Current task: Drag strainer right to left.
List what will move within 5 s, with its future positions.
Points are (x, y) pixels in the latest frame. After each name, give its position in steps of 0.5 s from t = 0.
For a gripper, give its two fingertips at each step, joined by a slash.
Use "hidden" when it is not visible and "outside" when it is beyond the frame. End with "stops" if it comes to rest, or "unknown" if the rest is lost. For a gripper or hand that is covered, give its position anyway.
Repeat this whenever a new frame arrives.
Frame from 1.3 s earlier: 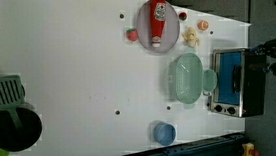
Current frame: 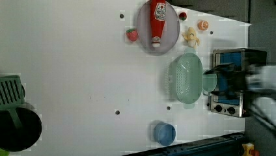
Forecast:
green strainer: (185, 78) (185, 78) (184, 80) (182, 81) (171, 82) (155, 81) (140, 79) (134, 81) (122, 82) (106, 82) (103, 84)
robot gripper: (203, 73)/(210, 93) (185, 78)/(189, 97) (176, 78)/(176, 96) (174, 75)/(173, 94) (162, 77)/(162, 97) (141, 77)/(143, 98) (123, 75)/(126, 96) (116, 73)/(117, 95) (104, 73)/(104, 96) (87, 75)/(89, 99) (105, 79)/(109, 105)

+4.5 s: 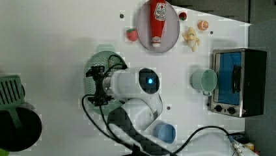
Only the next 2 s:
green strainer: (106, 81) (103, 84) (101, 86) stops
robot gripper: (86, 75)/(88, 99) (104, 79)/(108, 105) (157, 67)/(169, 91) outside outside

